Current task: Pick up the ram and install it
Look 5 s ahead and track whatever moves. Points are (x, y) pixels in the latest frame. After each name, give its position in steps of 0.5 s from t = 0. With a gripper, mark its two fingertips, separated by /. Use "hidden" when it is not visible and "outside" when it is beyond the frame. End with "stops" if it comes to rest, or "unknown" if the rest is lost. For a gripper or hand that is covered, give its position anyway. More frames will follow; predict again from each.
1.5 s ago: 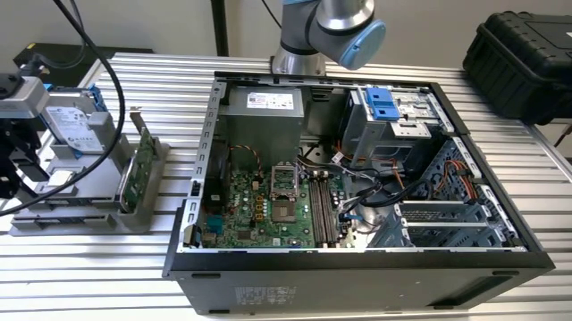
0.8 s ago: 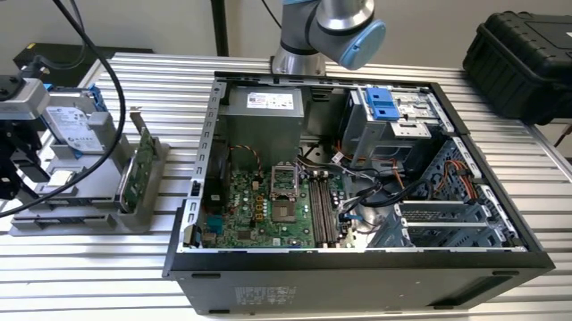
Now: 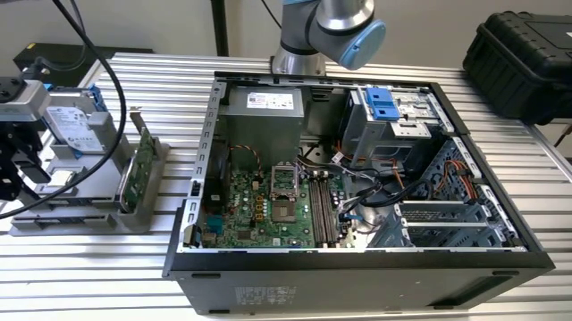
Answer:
gripper: (18, 213)/(43, 163) (19, 214)/(44, 164) (20, 214)/(44, 164) (20, 215)/(45, 165) (21, 216)/(46, 166) (23, 217)/(47, 167) (24, 218)/(48, 168) (25, 219)/(49, 170) (26, 220)/(50, 171) stops

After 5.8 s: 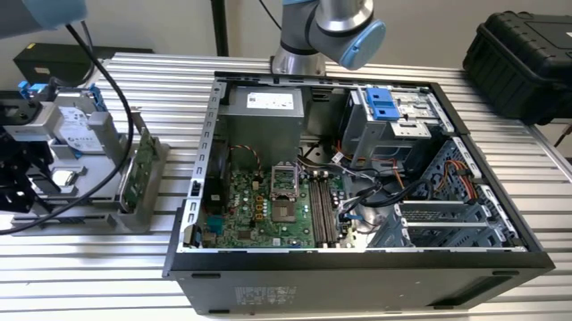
gripper: (31, 224)/(53, 175) (32, 225)/(54, 176) (34, 226)/(55, 178) (35, 227)/(56, 179) (35, 227)/(56, 179) (35, 228)/(57, 179) (36, 228)/(57, 180) (36, 229)/(57, 180) (37, 229)/(58, 181) stops

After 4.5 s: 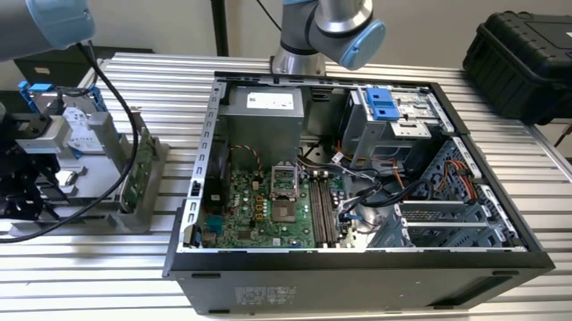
gripper: (39, 231)/(59, 183) (40, 233)/(60, 185) (42, 235)/(62, 187) (43, 236)/(63, 189) (45, 238)/(64, 190) (46, 239)/(65, 192) (47, 240)/(66, 193) (47, 241)/(66, 194) (47, 241)/(66, 194) (47, 241)/(66, 194) (61, 220)/(61, 220)

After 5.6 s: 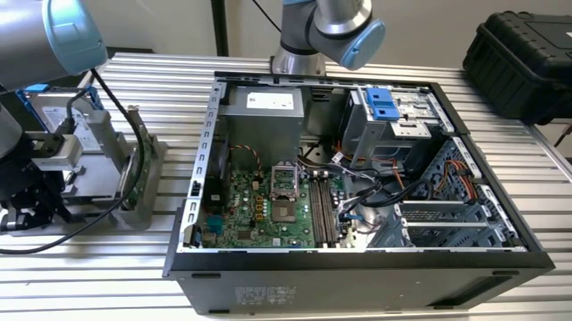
RAM stick: (62, 218) (62, 218) (62, 218) (62, 218) (61, 217) (59, 216) (56, 212) (52, 207) (49, 203) (46, 199) (42, 195)
gripper: (61, 220)/(61, 220) (61, 220)/(61, 220) (61, 220)/(61, 220) (61, 220)/(61, 220) (61, 220)/(61, 220) (59, 218)/(59, 218) (56, 215)/(56, 215) (53, 211)/(53, 211) (49, 207)/(49, 207) (44, 203)/(44, 203) (40, 198)/(40, 198)

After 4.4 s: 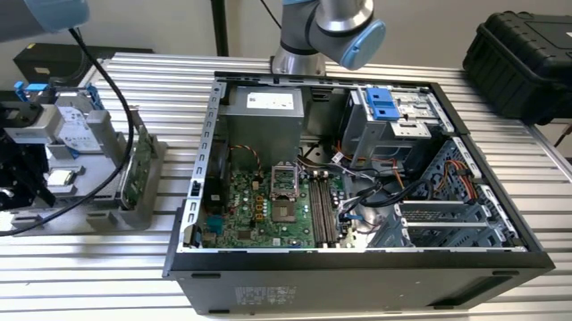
RAM stick: (47, 200) (43, 195) (39, 191) (36, 187) (32, 183) (29, 179) (27, 176) (23, 171) (18, 165) (13, 158) (7, 150)
gripper: (45, 204)/(45, 204) (41, 199)/(41, 199) (36, 195)/(36, 195) (31, 190)/(31, 190) (26, 185)/(26, 185) (22, 181)/(22, 181) (18, 177)/(18, 177) (15, 174)/(15, 174) (8, 167)/(8, 167) (0, 160)/(0, 160) outside

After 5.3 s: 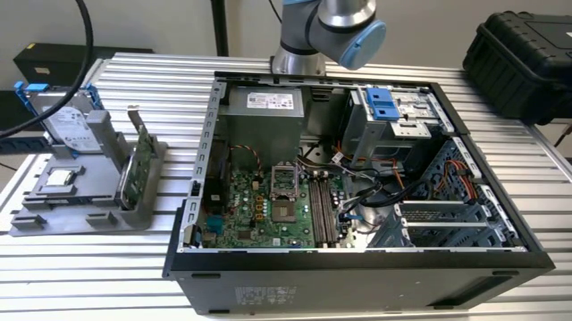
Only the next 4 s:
RAM stick: (3, 145) (1, 138) (0, 129) (0, 120) (0, 114) (0, 107) (0, 104) stops

